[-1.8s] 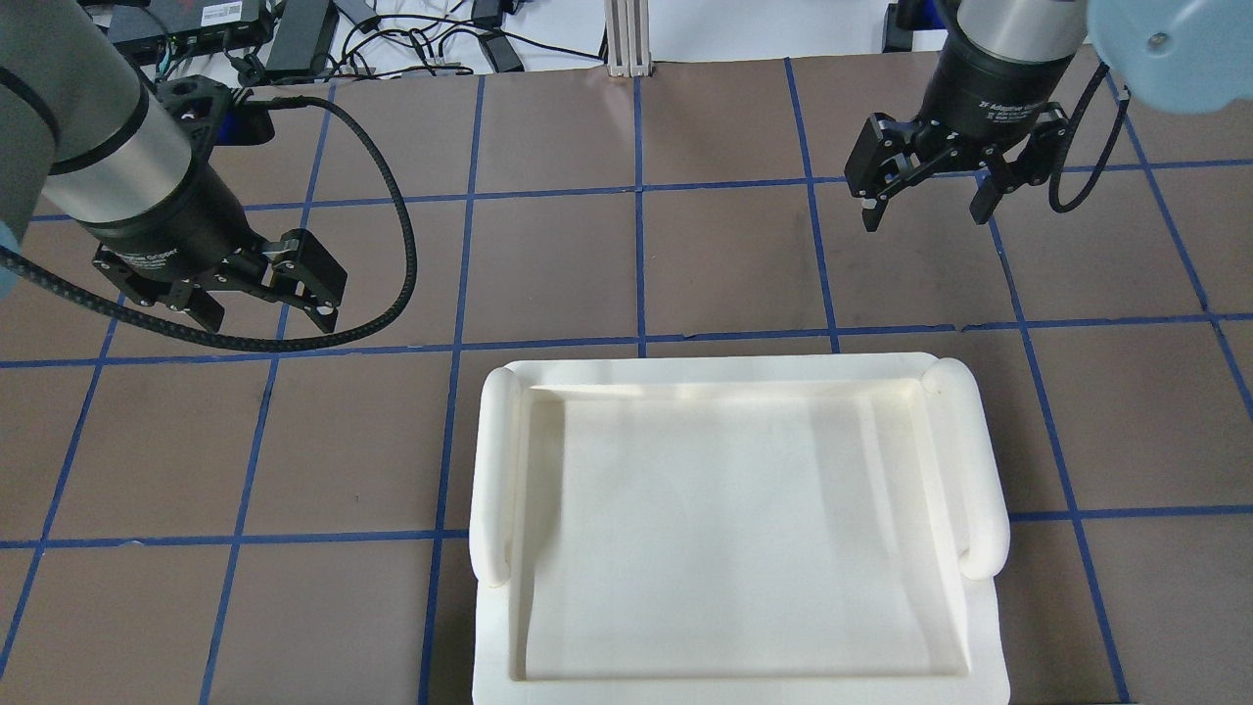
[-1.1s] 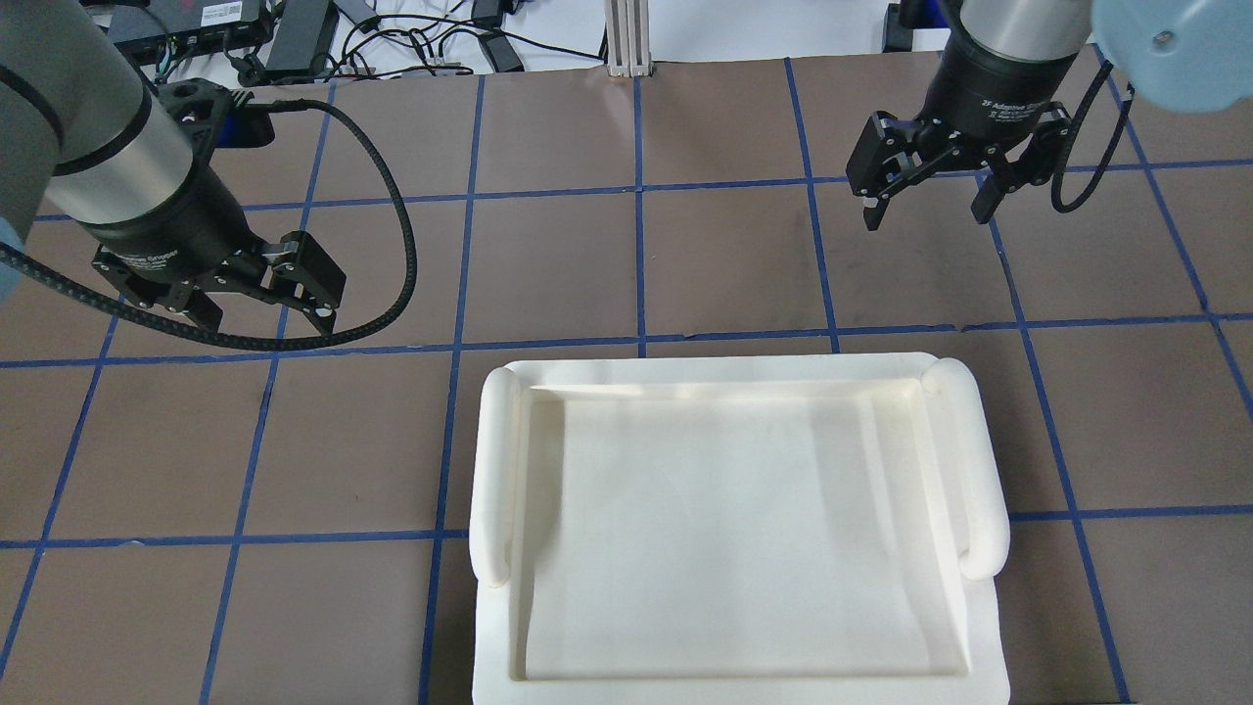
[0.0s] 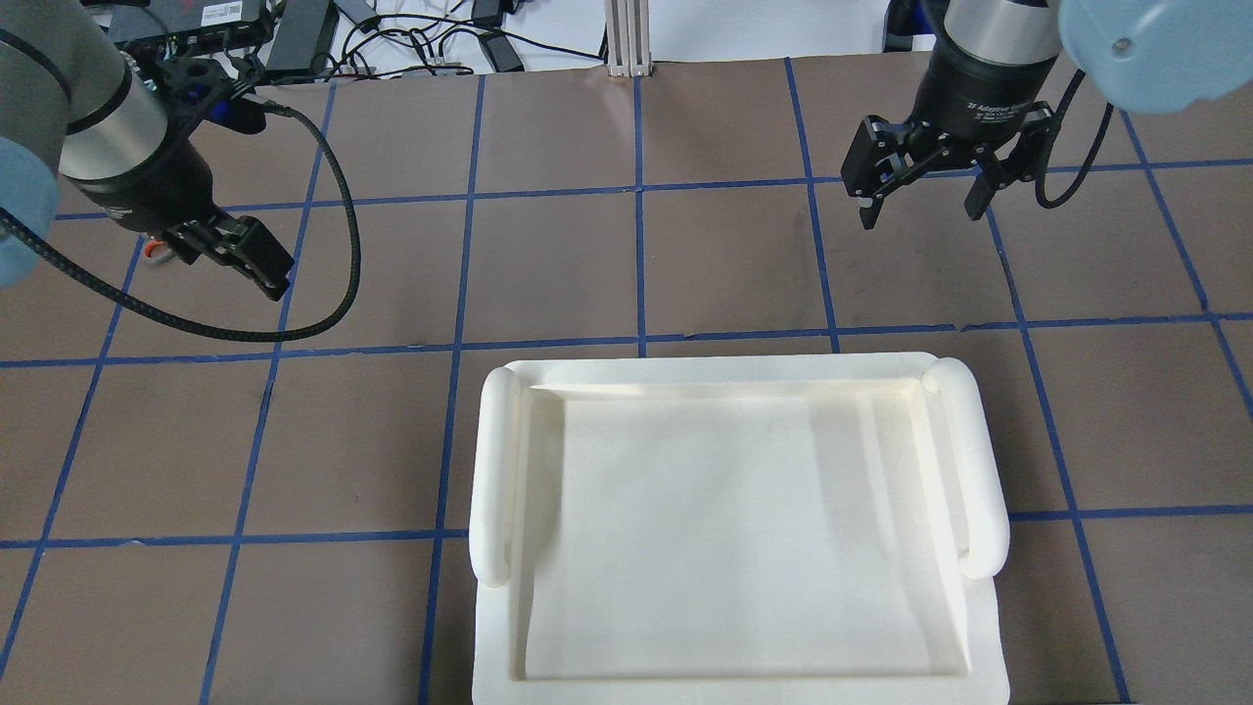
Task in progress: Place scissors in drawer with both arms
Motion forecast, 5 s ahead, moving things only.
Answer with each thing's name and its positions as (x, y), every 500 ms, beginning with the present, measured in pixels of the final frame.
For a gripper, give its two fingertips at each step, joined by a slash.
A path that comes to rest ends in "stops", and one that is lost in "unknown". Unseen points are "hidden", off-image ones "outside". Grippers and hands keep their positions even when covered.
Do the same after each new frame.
robot's left gripper: (205, 261)/(282, 294) (164, 247)/(206, 298) (156, 246)/(177, 303) (151, 236)/(154, 294) (174, 233)/(170, 288) (191, 225)/(185, 278) (203, 224)/(197, 276) (207, 225)/(200, 275) (213, 229)/(206, 275) (212, 240)/(208, 261) (210, 225)/(206, 246)
robot's right gripper: (869, 221)/(967, 213) (809, 225)/(899, 202) (733, 277)/(795, 229) (730, 304)/(768, 244) (726, 321)/(744, 256) (714, 348)/(724, 285) (696, 347)/(698, 285) (702, 365)/(700, 309) (707, 377)/(706, 323) (711, 388)/(709, 333) (710, 393)/(709, 339)

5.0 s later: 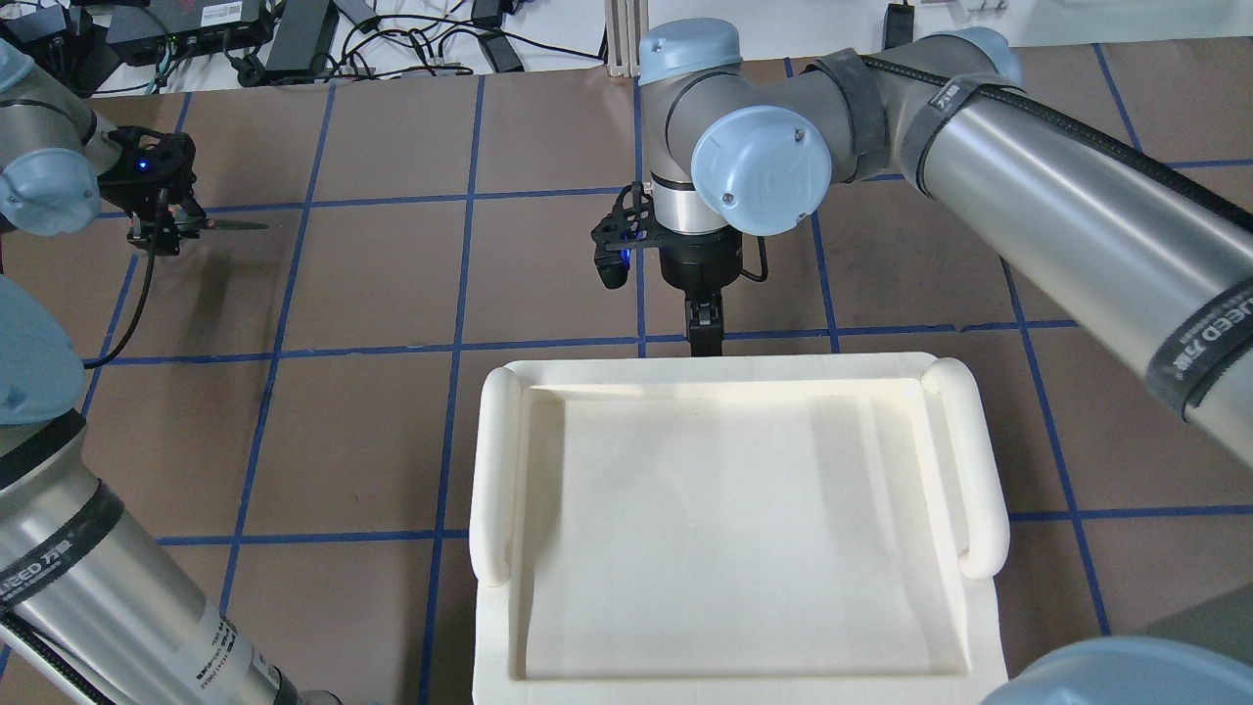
orange-handled scissors: (192, 223) (213, 206) stops
wooden drawer with white handle: hidden hidden hidden hidden (695, 429) (692, 418) (690, 398) (692, 382) (697, 366) (694, 355) (694, 346)
robot's left gripper: (212, 223)/(207, 244) (238, 205)/(231, 227) (236, 206)/(228, 228) (239, 210)/(231, 232) (239, 212)/(231, 234) (241, 212)/(232, 234) (241, 213)/(232, 235) (240, 214)/(232, 236) (241, 214)/(233, 236) (242, 211)/(234, 233) (232, 203)/(223, 225)
robot's right gripper: (710, 393)/(708, 339) (712, 404)/(709, 350) (712, 400)/(708, 345) (709, 394)/(705, 339) (701, 375)/(697, 318) (694, 352)/(690, 294) (688, 325)/(684, 268) (690, 312)/(686, 255) (697, 295)/(693, 238) (693, 286)/(690, 230) (689, 269)/(685, 213)

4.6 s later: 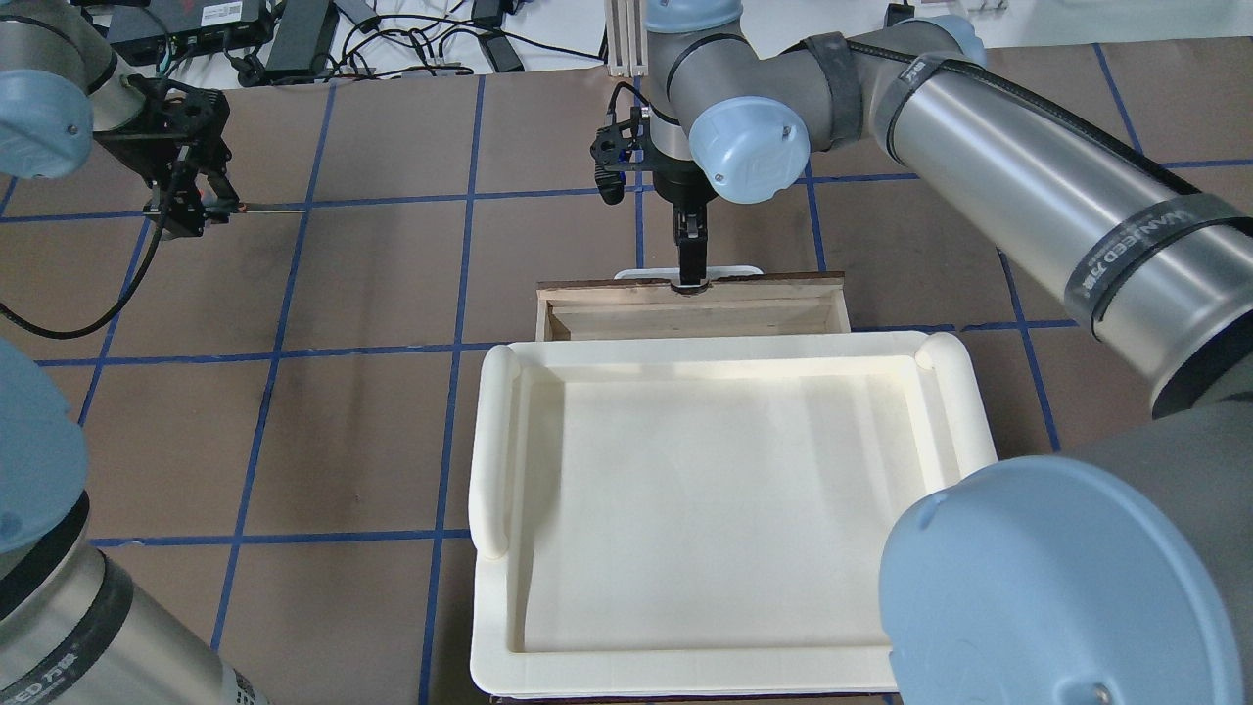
orange-handled scissors: (215, 208) (210, 207) (205, 206) (202, 208) (208, 216) (233, 215) (312, 204) (406, 212) (490, 240) (541, 272) (589, 305)
robot's left gripper: (242, 209)/(233, 231) (230, 201)/(221, 224) (228, 205)/(219, 228) (229, 211)/(219, 234) (237, 220)/(228, 242) (252, 216)/(243, 239) (326, 200)/(317, 224) (428, 207)/(420, 233) (504, 235)/(496, 262) (566, 275)/(559, 303) (610, 310)/(603, 338)
robot's right gripper: (692, 282)/(689, 226) (689, 268)/(686, 212) (691, 265)/(688, 209) (692, 263)/(690, 207) (691, 245)/(692, 184) (714, 225)/(725, 155) (773, 200)/(814, 129) (803, 190)/(877, 137) (842, 180)/(937, 145) (866, 181)/(969, 158) (867, 176)/(975, 162)

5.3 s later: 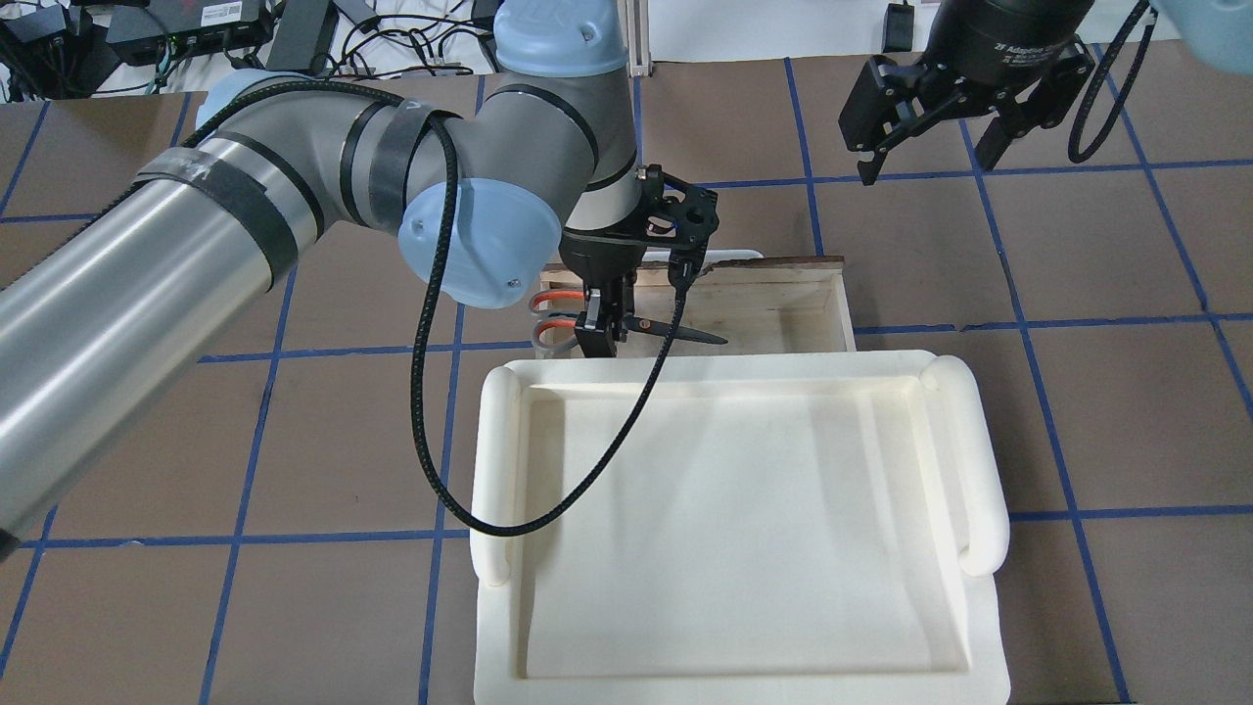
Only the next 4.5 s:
orange-handled scissors: (619, 325) (628, 338) stops
robot's left gripper: (627, 320)/(619, 347) (642, 322)/(635, 350) (653, 305)/(639, 363) (612, 249)/(617, 325) (475, 195)/(533, 255) (349, 201)/(435, 226) (271, 215)/(363, 221) (264, 243)/(359, 235) (257, 254)/(355, 243) (256, 260)/(354, 249)

